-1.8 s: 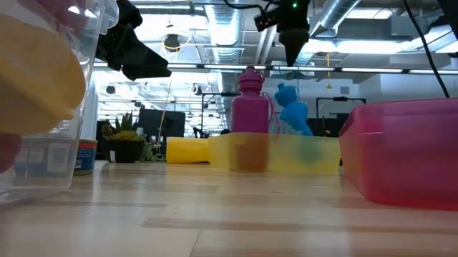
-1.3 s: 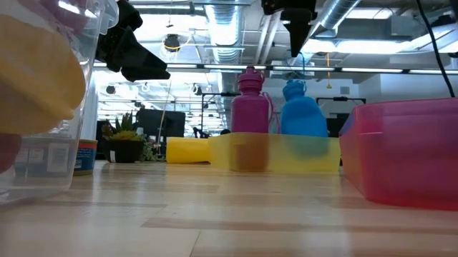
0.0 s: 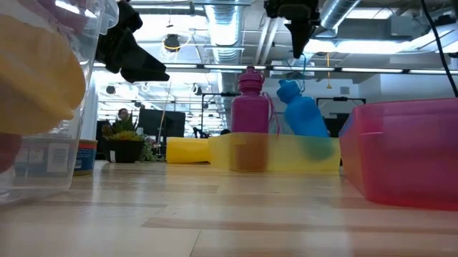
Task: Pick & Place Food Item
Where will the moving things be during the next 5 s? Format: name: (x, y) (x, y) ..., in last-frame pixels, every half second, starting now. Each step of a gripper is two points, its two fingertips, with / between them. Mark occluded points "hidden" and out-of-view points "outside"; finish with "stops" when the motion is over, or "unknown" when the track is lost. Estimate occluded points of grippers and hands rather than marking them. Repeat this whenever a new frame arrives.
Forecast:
blue water bottle: (306, 121) (306, 124) (305, 127) (305, 130) (316, 125) (320, 126) (309, 129) (301, 131) stops
robot's left gripper: (169, 78)/(166, 70) (169, 79)/(165, 71) (170, 76)/(167, 67) (170, 74)/(167, 66) (173, 68)/(168, 57) (174, 60)/(169, 47) (175, 57)/(169, 44) stops
robot's right gripper: (296, 58)/(296, 58) (285, 40)/(285, 40) (302, 65)/(302, 65) (323, 82)/(323, 82) (337, 66)/(337, 66) (330, 62)/(330, 62) (312, 78)/(312, 78) (308, 92)/(308, 92) (312, 95)/(312, 95) stops

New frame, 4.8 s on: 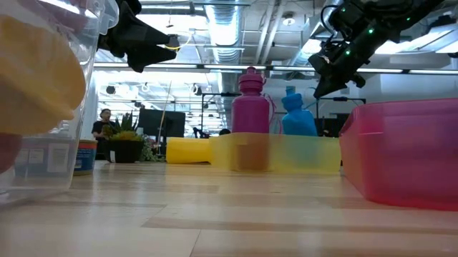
robot's left gripper: (176, 55)/(169, 41) (175, 55)/(169, 41) (175, 55)/(169, 42) (175, 55)/(169, 42) (175, 56)/(169, 42) (175, 56)/(169, 42) (175, 56)/(169, 42) (189, 83)/(191, 77) (191, 75)/(195, 79) (186, 102)/(189, 104) (198, 86)/(203, 90)
robot's right gripper: (314, 97)/(314, 97) (314, 97)/(314, 97) (314, 97)/(314, 97) (315, 97)/(315, 97) (315, 97)/(325, 99) (311, 97)/(324, 100) (292, 77)/(303, 84) (276, 49)/(280, 59) (281, 39)/(281, 52) (292, 27)/(289, 42) (295, 34)/(292, 48)

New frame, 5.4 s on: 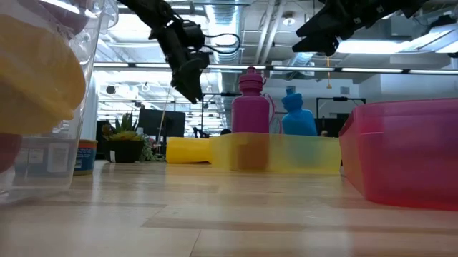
robot's left gripper: (195, 103)/(200, 100) (199, 111)/(204, 106) (201, 77)/(209, 69) (184, 113)/(191, 106) (183, 124)/(191, 119) (191, 108)/(197, 106) (211, 106)/(211, 106) (213, 112)/(213, 112) (220, 106)/(220, 106) (179, 119)/(179, 119) (172, 123)/(172, 123)

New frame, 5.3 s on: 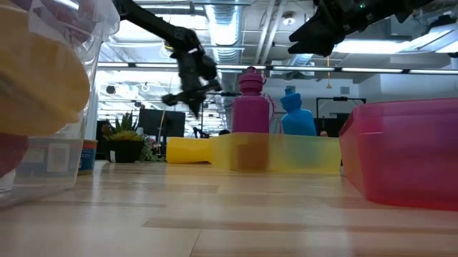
yellow water bottle: (195, 150) (195, 150) (195, 150) (195, 150) (195, 150) (195, 150) (195, 150) (195, 150) (192, 149) (179, 149) (161, 149)
clear plastic container of toy fruit: (47, 97) (41, 96) (33, 94) (24, 90) (38, 89) (40, 92) (41, 95) (24, 85) (13, 78) (15, 81) (20, 87)
robot's left gripper: (193, 120)/(193, 120) (218, 127)/(218, 127) (206, 129)/(206, 129) (194, 130)/(194, 130) (224, 123)/(224, 123) (213, 126)/(213, 126) (214, 103)/(214, 103) (224, 124)/(224, 124) (213, 135)/(213, 135) (204, 149)/(204, 149) (213, 106)/(213, 106)

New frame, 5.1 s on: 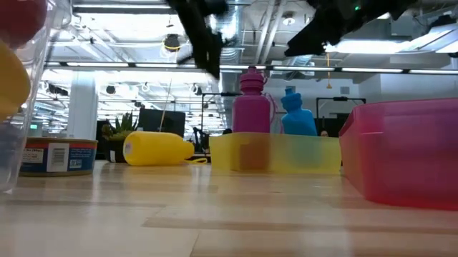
yellow water bottle: (157, 148) (166, 149) (175, 149) (176, 149) (175, 149) (170, 149) (159, 149) (156, 148) (164, 149) (166, 149) (162, 149)
robot's left gripper: (216, 87)/(216, 87) (194, 14)/(194, 14) (153, 47)/(160, 35) (130, 45)/(135, 28) (123, 51)/(126, 35) (125, 50)/(128, 34) (129, 65)/(134, 51) (131, 83)/(136, 72) (154, 98)/(162, 93) (160, 125)/(174, 124) (166, 128)/(184, 124)
robot's right gripper: (288, 45)/(286, 53) (251, 62)/(249, 66) (207, 88)/(203, 88) (193, 122)/(184, 115) (183, 126)/(173, 114) (159, 66)/(161, 54) outside outside outside outside outside

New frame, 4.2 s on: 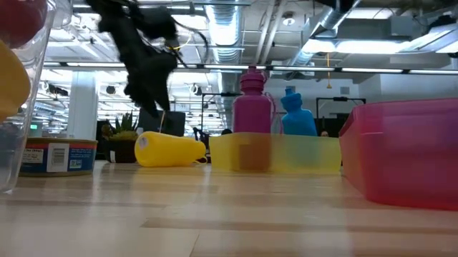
yellow water bottle: (169, 149) (165, 149) (159, 149) (156, 144) (159, 131) (161, 119) (171, 97) (182, 76) (189, 67) (192, 78) (194, 78)
robot's left gripper: (157, 115)/(167, 109) (165, 128)/(182, 124) (163, 129)/(182, 127) (152, 135)/(170, 144) (153, 150)/(168, 159) (161, 131)/(168, 133) (184, 73)/(191, 73) (195, 60)/(200, 59) (193, 76)/(198, 75) (199, 83)/(202, 82) (203, 84)/(206, 84)
robot's right gripper: outside outside outside outside outside outside outside outside/(258, 3) (222, 29)/(223, 41) (222, 34)/(221, 45) (224, 29)/(220, 43)

